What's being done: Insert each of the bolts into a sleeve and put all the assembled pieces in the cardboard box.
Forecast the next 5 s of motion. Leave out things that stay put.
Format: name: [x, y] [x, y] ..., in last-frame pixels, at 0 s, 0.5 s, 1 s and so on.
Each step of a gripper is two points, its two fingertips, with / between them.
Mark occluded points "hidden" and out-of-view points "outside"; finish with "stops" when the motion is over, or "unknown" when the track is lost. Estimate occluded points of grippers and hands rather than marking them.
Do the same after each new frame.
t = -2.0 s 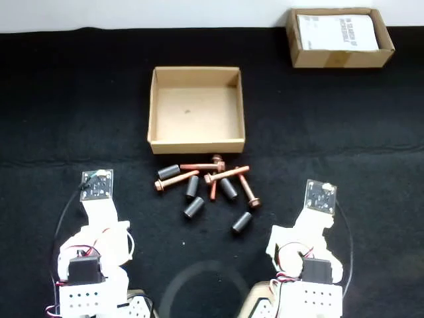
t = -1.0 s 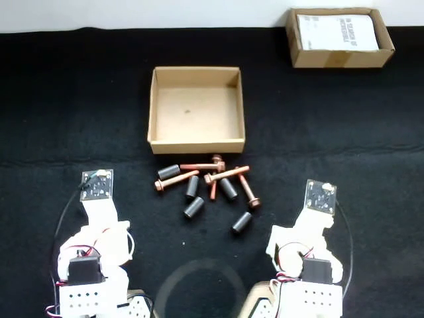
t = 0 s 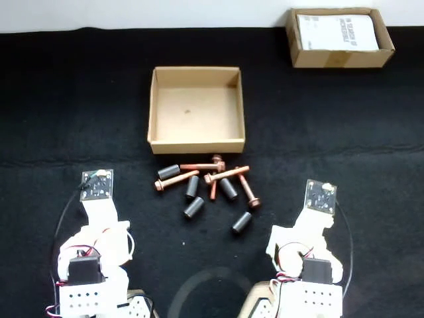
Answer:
left gripper: [105, 230]/[111, 230] [88, 198]/[94, 198] [94, 192]/[100, 192] [91, 163]/[122, 158] [104, 191]/[140, 192] [116, 219]/[152, 225] [120, 220]/[153, 222] [120, 225]/[150, 219] [120, 225]/[148, 218] stops
right gripper: [291, 234]/[297, 235] [291, 234]/[297, 235] [285, 233]/[292, 233] [282, 191]/[303, 191] [275, 200]/[303, 201] [266, 212]/[296, 214] [250, 216]/[279, 212] [233, 228]/[256, 218] [236, 225]/[256, 215] [255, 207]/[272, 201] [278, 190]/[293, 189]

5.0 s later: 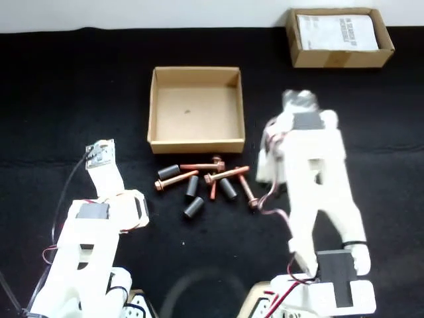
black sleeve: hidden hidden hidden hidden hidden hidden hidden hidden hidden [290, 174] [280, 175]
copper bolt: [248, 189] [248, 189] [248, 189] [248, 189] hidden hidden hidden hidden hidden [193, 154] [209, 147]
black sleeve: [228, 189] [228, 189] [228, 189] [228, 189] [227, 191] [225, 195] [223, 199] [223, 203] [223, 208] stops
left gripper: [120, 224]/[148, 216] [119, 224]/[148, 219] [130, 196]/[154, 207] [197, 180]/[205, 204] [232, 178]/[231, 202] [237, 180]/[235, 199] [241, 183]/[238, 196] [239, 162]/[239, 171] [233, 126]/[239, 131] [202, 142]/[212, 146] [204, 138]/[217, 143]
right gripper: [272, 189]/[287, 187] [365, 196]/[379, 203] outside outside outside outside outside outside [358, 215]/[374, 221] [302, 183]/[320, 185] [270, 172]/[288, 172]

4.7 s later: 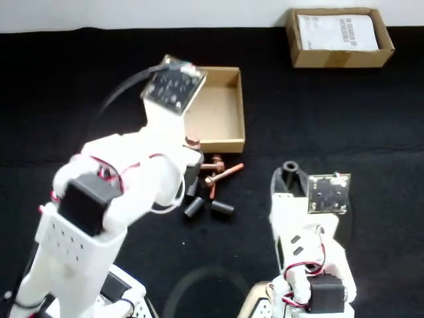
black sleeve: [290, 174] [273, 176] [256, 178] [252, 173] [252, 173] [251, 174] [250, 174] [250, 174] [251, 159] [255, 130] hidden
copper bolt: [193, 154] [219, 142] [245, 129] [248, 132] [252, 128] [251, 138] [250, 151] [250, 165] [251, 158] [248, 123] [215, 98]
left gripper: [189, 148]/[201, 152] [214, 131]/[228, 136] [239, 113]/[254, 120] [241, 116]/[257, 122] [245, 110]/[260, 116] [243, 123]/[258, 129] [241, 140]/[255, 147] [239, 157]/[253, 166] [206, 167]/[218, 175] [131, 168]/[142, 173] [86, 174]/[93, 175]
right gripper: [280, 170]/[298, 171] [263, 174]/[282, 173] [247, 178]/[265, 175] [242, 175]/[259, 170] [242, 176]/[259, 170] [242, 176]/[258, 170] [242, 176]/[258, 170] [241, 176]/[258, 170] [243, 161]/[260, 156] [240, 126]/[257, 121] [211, 103]/[225, 96]

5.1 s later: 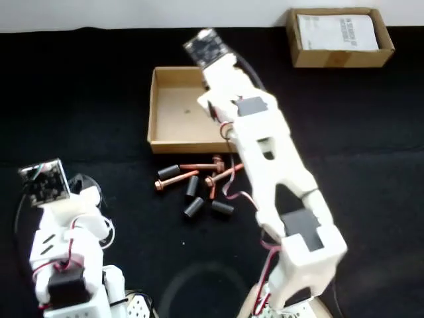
copper bolt: [208, 93] hidden hidden [209, 142] [209, 142] [209, 142] hidden [209, 142] stops
left gripper: [77, 175]/[83, 175] [86, 186]/[92, 185] [86, 186]/[92, 185] [86, 186]/[92, 185] [86, 186]/[92, 185] [86, 186]/[92, 185] [86, 186]/[92, 185] [86, 186]/[92, 185] [95, 184]/[105, 183] [111, 182]/[125, 181] [127, 179]/[146, 178]
right gripper: [205, 99]/[218, 91] [203, 134]/[215, 125] [199, 133]/[218, 117] [198, 177]/[218, 162] [206, 205]/[224, 189] [212, 219]/[228, 205] [216, 213]/[228, 203] [229, 184]/[242, 175] [255, 179]/[269, 172] [288, 194]/[303, 190] [320, 210]/[337, 208]

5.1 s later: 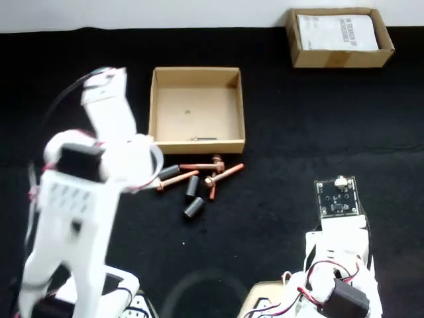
copper bolt: [224, 174] [223, 174] [222, 173] [221, 173] [217, 161] [213, 152] hidden hidden hidden hidden hidden
copper bolt: [215, 177] [215, 177] [215, 177] [215, 177] [218, 163] [220, 151] [219, 150] [220, 150] [218, 154] [217, 157] [212, 158]
square cardboard box: [196, 111] [196, 111] [196, 111] [196, 111] [195, 103] [193, 96] stops
left gripper: [130, 178]/[150, 178] [157, 178]/[177, 180] [184, 177]/[203, 182] [211, 176]/[230, 184] [210, 161]/[229, 165] [210, 150]/[232, 152] [213, 155]/[249, 162] [205, 151]/[231, 148] [204, 151]/[224, 149] [206, 154]/[222, 153] [205, 142]/[220, 143]
right gripper: [327, 213]/[344, 211] [332, 214]/[350, 213] [338, 215]/[355, 215] [344, 216]/[361, 217] [342, 216]/[360, 217] [341, 216]/[358, 217] [339, 216]/[356, 216] [332, 213]/[349, 212] [328, 212]/[346, 210] [326, 211]/[344, 209] [320, 200]/[337, 199]

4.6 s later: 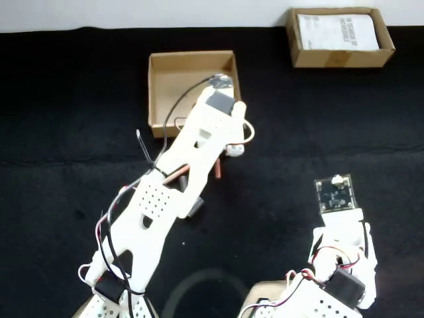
black sleeve: hidden hidden hidden [291, 177] [253, 180] [244, 184] stops
copper bolt: hidden hidden hidden [198, 139] [199, 154] [218, 149] [236, 145] [241, 145] [243, 144] [247, 148] [247, 158]
copper bolt: [217, 158] [211, 158] [205, 158] [203, 158] [203, 158] hidden hidden hidden hidden hidden hidden
left gripper: [207, 154]/[222, 154] [205, 139]/[219, 140] [204, 124]/[217, 125] [195, 135]/[210, 139] [192, 139]/[208, 143] [212, 134]/[229, 136] [229, 129]/[246, 133] [235, 129]/[251, 133] [237, 128]/[253, 132] [242, 131]/[258, 136] [240, 143]/[260, 150]
right gripper: [326, 211]/[343, 209] [318, 198]/[336, 197] [311, 184]/[329, 184] [281, 179]/[300, 178] [244, 184]/[262, 181] [235, 186]/[252, 182] stops

